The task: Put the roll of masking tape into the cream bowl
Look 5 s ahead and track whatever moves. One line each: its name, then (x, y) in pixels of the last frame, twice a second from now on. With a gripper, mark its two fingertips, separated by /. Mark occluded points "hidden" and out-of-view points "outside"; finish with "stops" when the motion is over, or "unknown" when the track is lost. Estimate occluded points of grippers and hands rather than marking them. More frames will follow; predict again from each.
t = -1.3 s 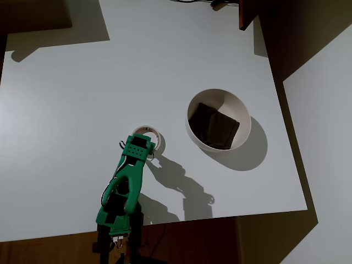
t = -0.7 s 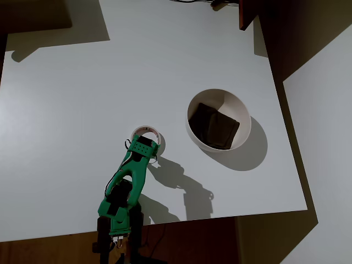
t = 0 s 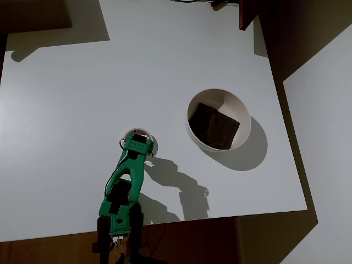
roll of masking tape: (139, 142) (138, 131) (159, 124) (195, 120) (227, 124) (228, 118) (223, 120) (217, 127) stops
gripper: (138, 159)/(138, 156) (135, 146)/(135, 144) (150, 138)/(151, 136) (182, 133)/(183, 131) (218, 137)/(220, 135) (222, 129)/(224, 128) (215, 132)/(217, 130) (217, 131)/(224, 125) (217, 118)/(217, 118) (162, 106)/(162, 106) (128, 133)/(128, 133)

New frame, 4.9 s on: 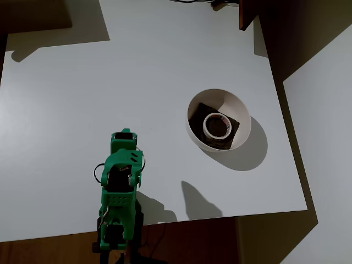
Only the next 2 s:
gripper: (131, 129)/(131, 129) (120, 143)/(120, 143) (120, 150)/(120, 150) (120, 156)/(120, 156) (120, 156)/(120, 156)

